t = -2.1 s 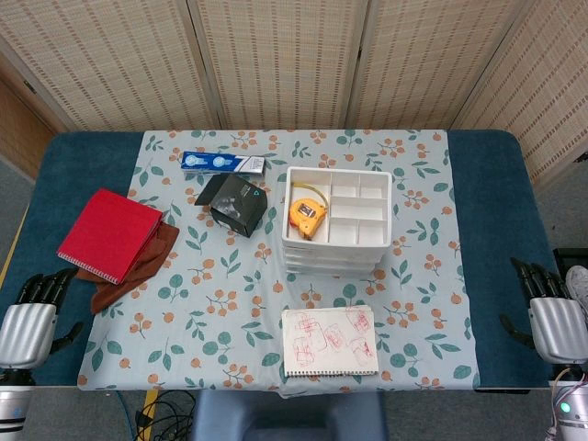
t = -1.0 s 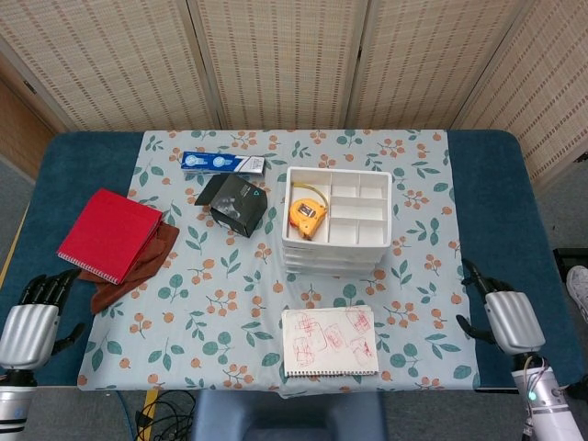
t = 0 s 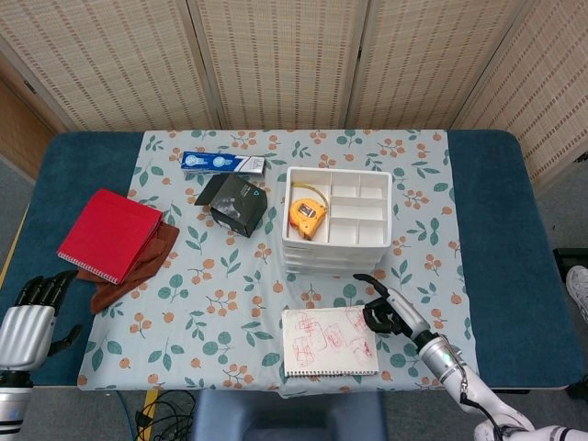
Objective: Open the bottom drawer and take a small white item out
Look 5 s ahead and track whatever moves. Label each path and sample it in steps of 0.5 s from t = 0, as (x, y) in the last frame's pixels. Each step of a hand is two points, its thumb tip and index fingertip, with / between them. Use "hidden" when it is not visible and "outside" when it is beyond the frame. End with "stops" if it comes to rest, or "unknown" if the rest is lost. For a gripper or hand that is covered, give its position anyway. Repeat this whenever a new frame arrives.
clear plastic drawer: (330, 252) (330, 252) (330, 252) (330, 252) (330, 252) (330, 252) (330, 252) (330, 252) (330, 255) (330, 269) (330, 280)
small white block: hidden hidden hidden hidden hidden hidden hidden hidden hidden (339, 283) (340, 298)
small white ball: hidden hidden hidden hidden hidden hidden hidden hidden hidden (323, 281) (323, 295)
left robot hand: (80, 326)/(75, 272) (76, 325)/(73, 270) (75, 323)/(71, 269) (75, 323)/(71, 269) (76, 324)/(71, 269) (78, 324)/(75, 269) (81, 322)/(78, 268) (84, 322)/(82, 268) (87, 322)/(84, 268) stops
right robot hand: (366, 310)/(355, 277) (341, 300)/(331, 270) (330, 293)/(320, 265) (327, 293)/(316, 266) (329, 295)/(316, 271) (335, 305)/(320, 277) (343, 310)/(328, 275) (355, 300)/(341, 266) (358, 299)/(343, 269) (361, 310)/(342, 289) (368, 323)/(348, 292)

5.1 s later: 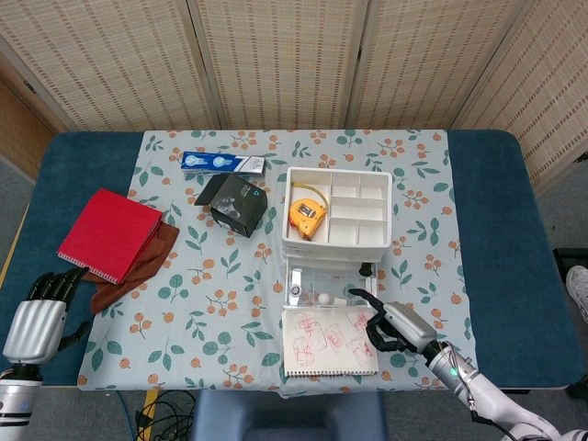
small white ball: (323, 299) (326, 299) (326, 299) (326, 299) (326, 299) (326, 299) (326, 299) (318, 299) (301, 300) (295, 300) (295, 300)
left robot hand: (89, 322)/(87, 268) (85, 324)/(83, 269) (81, 324)/(79, 270) (79, 324)/(76, 269) (77, 324)/(75, 270) (79, 324)/(76, 270) (81, 324)/(77, 270) (82, 323)/(79, 269) (84, 323)/(81, 269) (87, 322)/(84, 268) (89, 320)/(87, 267)
right robot hand: (369, 326)/(350, 291) (363, 326)/(345, 283) (347, 313)/(327, 293) (341, 300)/(319, 286) (338, 296)/(312, 283) (340, 297)/(317, 290) (342, 297)/(320, 289) (342, 296)/(317, 287) (341, 297)/(311, 286) (344, 298)/(312, 288) (345, 301)/(311, 289)

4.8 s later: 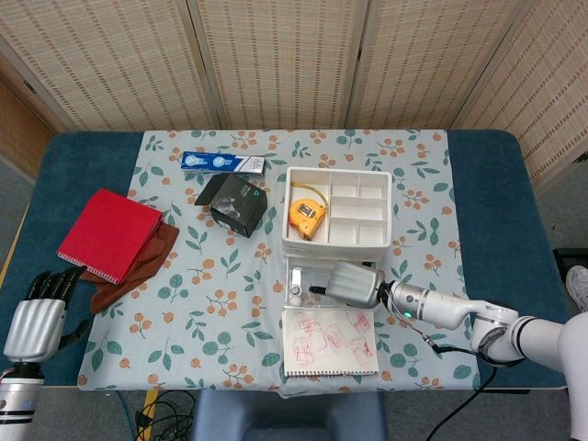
small white block: (340, 301) (339, 301) (338, 301) (338, 301) (338, 301) (338, 301) (335, 301) (331, 297) (349, 286) (388, 284) (402, 297)
left robot hand: (88, 321)/(85, 267) (90, 320)/(87, 266) (91, 320)/(88, 266) (93, 320)/(91, 266) (94, 320)/(93, 266) (95, 320)/(93, 266) (94, 321)/(92, 266) (94, 320)/(93, 266) (98, 318)/(97, 264) (103, 318)/(103, 264) (103, 320)/(103, 266)
right robot hand: (345, 300)/(311, 289) (344, 301)/(311, 289) (344, 300)/(312, 289) (346, 302)/(315, 291) (349, 302)/(316, 291) (350, 304)/(313, 292) (344, 304)/(315, 294) (341, 300)/(321, 293) (358, 291)/(339, 281) (393, 291)/(379, 279) (402, 300)/(390, 280)

